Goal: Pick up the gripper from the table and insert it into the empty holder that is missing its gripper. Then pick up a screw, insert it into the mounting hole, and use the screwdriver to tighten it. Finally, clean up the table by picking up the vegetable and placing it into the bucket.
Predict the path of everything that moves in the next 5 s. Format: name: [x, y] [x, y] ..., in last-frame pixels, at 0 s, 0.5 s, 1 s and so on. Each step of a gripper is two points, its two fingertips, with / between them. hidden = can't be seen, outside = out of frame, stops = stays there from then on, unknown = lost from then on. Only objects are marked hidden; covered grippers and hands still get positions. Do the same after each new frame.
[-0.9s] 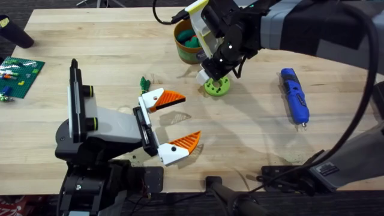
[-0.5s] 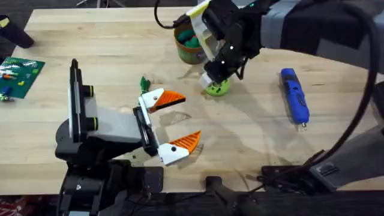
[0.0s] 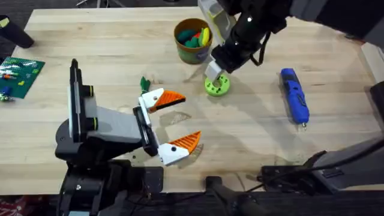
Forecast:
small black screw: [218, 90] [218, 90] [218, 90] [218, 90] [218, 90] [219, 87] [221, 82] [222, 78] [227, 48] [220, 48] hidden
right gripper: [217, 80]/[222, 77] [217, 84]/[222, 81] [217, 88]/[223, 86] [217, 90]/[222, 88] [218, 91]/[221, 89] [219, 87]/[221, 86] [220, 82]/[222, 81] [221, 77]/[223, 77] [226, 46]/[228, 46] [212, 50]/[214, 49] [182, 64]/[185, 63]

